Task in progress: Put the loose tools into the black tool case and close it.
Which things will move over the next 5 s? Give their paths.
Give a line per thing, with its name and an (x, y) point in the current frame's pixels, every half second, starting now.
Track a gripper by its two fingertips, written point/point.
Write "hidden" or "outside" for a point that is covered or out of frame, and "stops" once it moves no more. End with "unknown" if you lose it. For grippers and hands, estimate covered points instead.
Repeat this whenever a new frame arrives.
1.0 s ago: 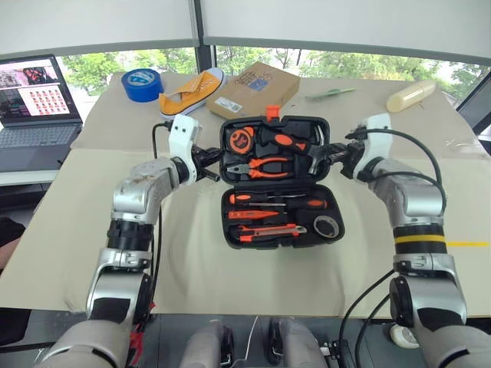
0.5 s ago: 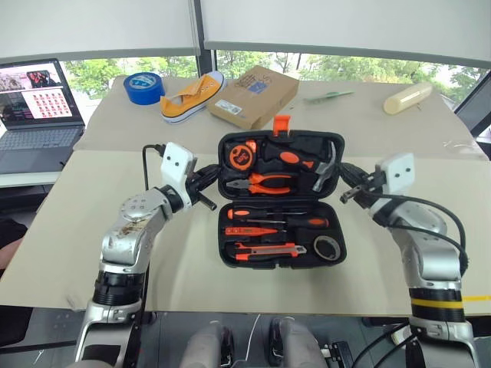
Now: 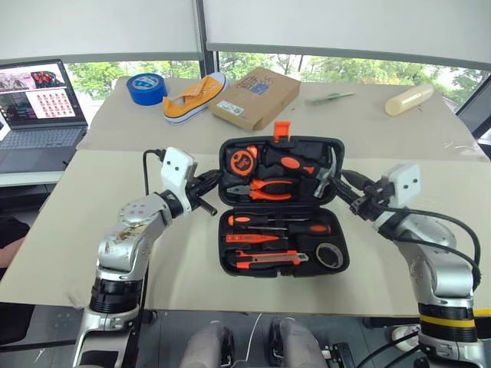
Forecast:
black tool case: (282, 207) (282, 206) (281, 205) (278, 189) (275, 218) (278, 232) (277, 232) (278, 223) (280, 222) (278, 222) (272, 218)
left gripper: (221, 171)/(222, 175) (220, 169)/(222, 173) (219, 169)/(221, 173) (217, 159)/(219, 163) (203, 190)/(209, 195) (163, 174)/(183, 196) (221, 190)/(224, 197) (249, 208)/(249, 212) (292, 223)/(289, 226) stops
right gripper: (341, 171)/(329, 178) (344, 166)/(334, 171) (335, 169)/(333, 173) (335, 159)/(333, 163) (342, 198)/(337, 202) (350, 272)/(347, 281) (319, 266)/(317, 270) (319, 243)/(318, 245) (311, 260)/(311, 262) (297, 250)/(296, 254) (301, 237)/(300, 240)

